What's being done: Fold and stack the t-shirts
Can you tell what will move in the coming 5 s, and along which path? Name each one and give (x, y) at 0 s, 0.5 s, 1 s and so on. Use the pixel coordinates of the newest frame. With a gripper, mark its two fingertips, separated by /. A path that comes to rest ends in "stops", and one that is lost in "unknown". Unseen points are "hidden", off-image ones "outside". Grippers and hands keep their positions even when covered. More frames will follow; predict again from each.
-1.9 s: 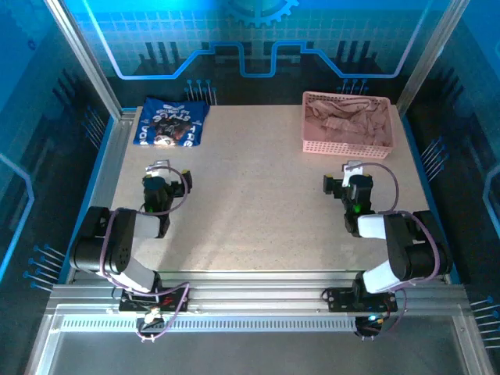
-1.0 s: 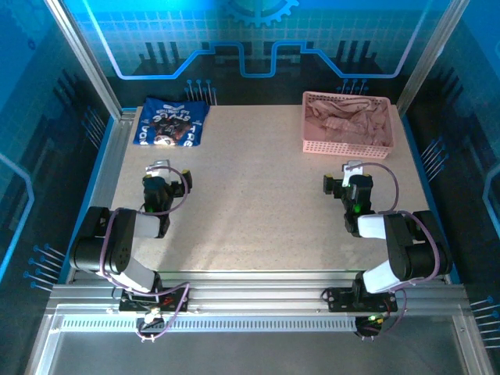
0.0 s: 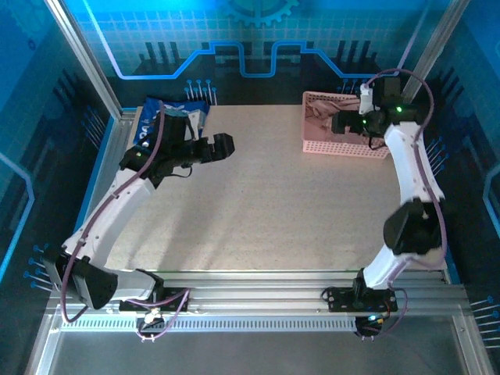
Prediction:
pink t-shirt: (348, 121) (348, 121) (348, 121) (348, 121) (348, 121) (348, 121) (347, 121) (341, 108) (298, 66) (248, 130) (247, 155)
robot's left gripper: (206, 150)/(231, 145) (196, 169)/(221, 165) (176, 174)/(202, 166) (175, 172)/(201, 165) (181, 157)/(206, 151) (167, 174)/(193, 168) (160, 183)/(187, 176) (165, 173)/(191, 166) (176, 128)/(201, 124) (161, 122)/(187, 123) (201, 194)/(224, 190)
robot's right gripper: (337, 126)/(365, 128) (329, 122)/(351, 128) (335, 127)/(344, 132) (333, 83)/(333, 83) (336, 56)/(354, 64) (334, 118)/(354, 123) (339, 128)/(347, 131) (335, 87)/(336, 87) outside (260, 31)/(261, 31) (255, 123)/(276, 124)

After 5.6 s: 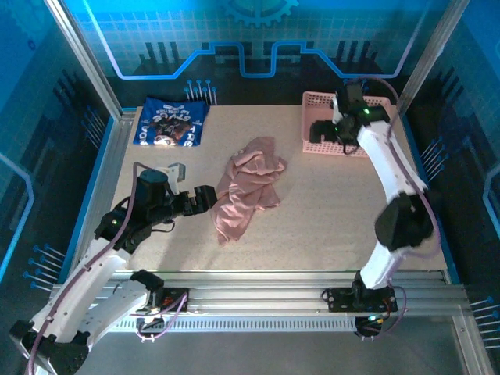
pink plastic basket: (347, 125) (347, 126) (355, 131) (380, 139) (373, 144) (373, 144) (376, 144) (376, 144) (376, 144) (376, 144) (361, 152)
robot's left gripper: (191, 197)/(215, 193) (182, 204)/(208, 198) (177, 203)/(203, 196) (182, 198)/(207, 192) (183, 197)/(208, 191) (181, 198)/(205, 193) (179, 201)/(203, 195) (180, 200)/(204, 194) (178, 200)/(202, 194) (171, 204)/(197, 198) (169, 205)/(194, 199)
robot's right gripper: (316, 138)/(344, 140) (288, 139)/(309, 135) (319, 159)/(322, 158) (352, 173)/(361, 164) (309, 121)/(321, 115) (292, 125)/(302, 127) (313, 149)/(324, 149) (337, 164)/(353, 167) (325, 157)/(344, 155) (329, 158)/(339, 154) (335, 177)/(336, 176)

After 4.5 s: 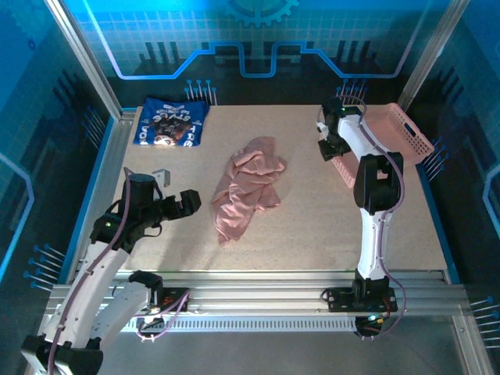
pink plastic basket: (376, 144) (361, 152) (373, 145) (373, 143) (373, 143) (374, 141) (375, 132) (357, 132) (351, 138) stops
robot's left gripper: (171, 204)/(197, 198) (169, 205)/(194, 199) (170, 208)/(196, 202) (170, 208)/(195, 201) (172, 205)/(197, 198) (172, 205)/(197, 198) (170, 202)/(196, 195) (182, 203)/(206, 194) (208, 217)/(230, 209) (219, 231)/(239, 221) (227, 220)/(228, 220)
robot's right gripper: (328, 158)/(339, 154) (335, 176)/(336, 175) (351, 169)/(360, 152) (341, 148)/(343, 147) (363, 204)/(364, 204) (379, 191)/(380, 191) (396, 169)/(398, 170) (352, 154)/(368, 159) (323, 178)/(339, 181) (284, 151)/(294, 154) (284, 136)/(289, 138)

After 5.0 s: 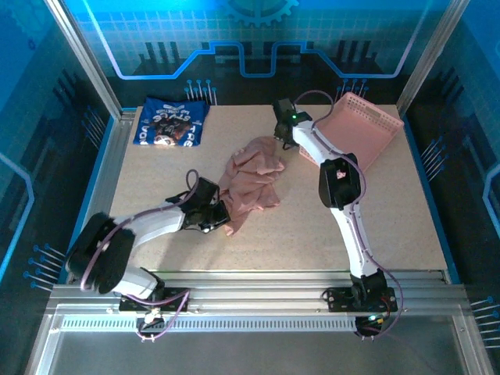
pink t-shirt: (248, 184) (240, 181) (236, 178) (226, 189) (225, 192) (231, 152) (241, 135) (261, 194) (266, 199) stops
pink plastic basket: (351, 138) (374, 148) (383, 152) stops
robot's left gripper: (227, 220)/(227, 220) (212, 184)/(212, 184) (220, 162)/(220, 162) (198, 209)/(198, 208) (195, 214)/(196, 214) (186, 192)/(187, 192) (168, 148)/(169, 147) (181, 173)/(190, 168) (217, 215)/(234, 209) (184, 215)/(200, 201) (187, 216)/(199, 203)
robot's right gripper: (285, 136)/(289, 138) (331, 174)/(335, 176) (308, 164)/(321, 168) (255, 174)/(267, 177) (248, 165)/(256, 167) (257, 138)/(258, 138) (331, 100)/(332, 100) (335, 173)/(337, 174) (324, 165)/(341, 172) (260, 246)/(273, 238) (249, 242)/(261, 231)

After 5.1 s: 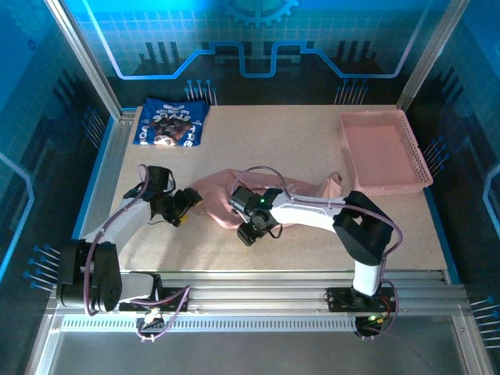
pink t-shirt: (266, 199) (264, 198) (262, 197) (258, 204) (257, 204) (256, 204) (255, 203) (254, 198) (233, 176) (185, 157) (187, 165)
robot's left gripper: (188, 215)/(200, 202) (193, 218)/(197, 214) (187, 165)/(187, 164) (194, 199)/(202, 191) (218, 241)/(232, 233) (215, 239)/(228, 231) (216, 238)/(217, 237) (221, 185)/(221, 185) (178, 96)/(178, 96) (111, 50)/(112, 50) (212, 62)/(212, 62)
robot's right gripper: (248, 238)/(261, 227) (252, 231)/(257, 228) (248, 197)/(249, 197) (260, 193)/(260, 193) (258, 202)/(272, 199) (252, 248)/(266, 241) (241, 242)/(248, 240) (235, 207)/(235, 207) (205, 119)/(206, 119) (182, 90)/(182, 90) (264, 92)/(264, 93)

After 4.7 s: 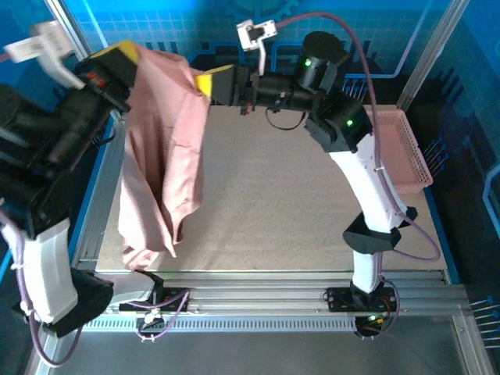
pink t-shirt: (162, 152) (204, 174) (247, 197) (255, 202) (255, 202) (255, 201) (252, 198) (249, 193) (245, 187) (254, 190) (259, 192)
robot's left gripper: (132, 42)/(132, 42) (241, 82)/(241, 82) (242, 136)/(259, 133) (257, 219)/(275, 225) (261, 219)/(275, 224) (262, 217)/(262, 217) (237, 165)/(237, 165) (181, 136)/(197, 135) (185, 206)/(207, 198) (209, 220)/(227, 211) (216, 206)/(216, 206)
robot's right gripper: (198, 82)/(198, 82) (298, 114)/(298, 115) (319, 130)/(330, 138) (310, 175)/(328, 180) (308, 196)/(326, 202) (307, 204)/(324, 210) (286, 222)/(303, 226) (268, 221)/(281, 226) (277, 208)/(278, 208) (295, 218)/(295, 218) (304, 211)/(304, 211)

